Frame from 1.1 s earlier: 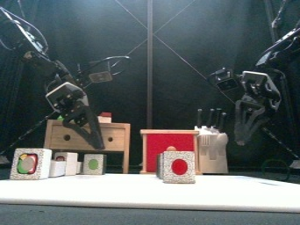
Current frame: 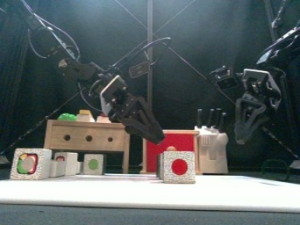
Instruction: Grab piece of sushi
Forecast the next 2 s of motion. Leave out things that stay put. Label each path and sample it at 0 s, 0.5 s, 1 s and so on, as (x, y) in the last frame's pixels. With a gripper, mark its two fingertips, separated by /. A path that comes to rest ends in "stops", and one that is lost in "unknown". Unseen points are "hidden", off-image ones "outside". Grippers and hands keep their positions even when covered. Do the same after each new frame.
left gripper: (157, 143)/(164, 138) (161, 154)/(168, 149) (166, 160)/(173, 155) (165, 164)/(167, 159) (163, 164)/(165, 161)

